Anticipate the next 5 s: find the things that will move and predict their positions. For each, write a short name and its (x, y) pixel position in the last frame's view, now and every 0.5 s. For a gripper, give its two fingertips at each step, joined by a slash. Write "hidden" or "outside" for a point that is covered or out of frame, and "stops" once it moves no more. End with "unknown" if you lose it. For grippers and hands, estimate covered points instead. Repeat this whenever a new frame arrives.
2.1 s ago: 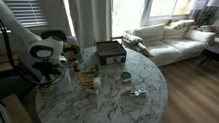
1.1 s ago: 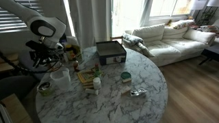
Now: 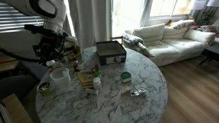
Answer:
white plastic scoop: (50, 62) (50, 63) (52, 63) (54, 64) (56, 64) (56, 64) (56, 64) (55, 64) (52, 64) (49, 64) (47, 66)
gripper: (44, 65)/(41, 65) (44, 66)/(42, 66) (45, 67)/(43, 66) (48, 67)/(46, 67) (52, 64)/(50, 65) (53, 64)/(50, 65) (53, 64)/(50, 65) (53, 63)/(51, 64) (54, 61)/(51, 62) (50, 62)/(47, 62) (44, 63)/(41, 64)

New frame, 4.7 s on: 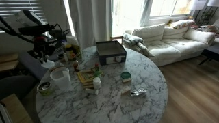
white plastic scoop: (48, 64) (48, 67) (51, 66) (53, 64) (54, 63) (55, 61) (58, 62) (60, 66) (64, 77) (61, 99) (51, 110)
gripper: (46, 61)/(43, 62) (44, 65)/(41, 66) (45, 65)/(43, 66) (47, 62)/(46, 64) (49, 58)/(48, 60) (49, 57)/(48, 59) (51, 59)/(49, 61) (53, 65)/(51, 67) (50, 68)/(49, 69) (52, 75)/(51, 75) (55, 83)/(54, 83)

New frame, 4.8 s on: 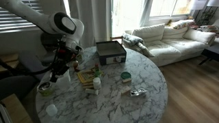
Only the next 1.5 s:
gripper: (54, 82)/(52, 82) (58, 81)/(57, 79) (65, 74)/(61, 67) (66, 63)/(61, 55)

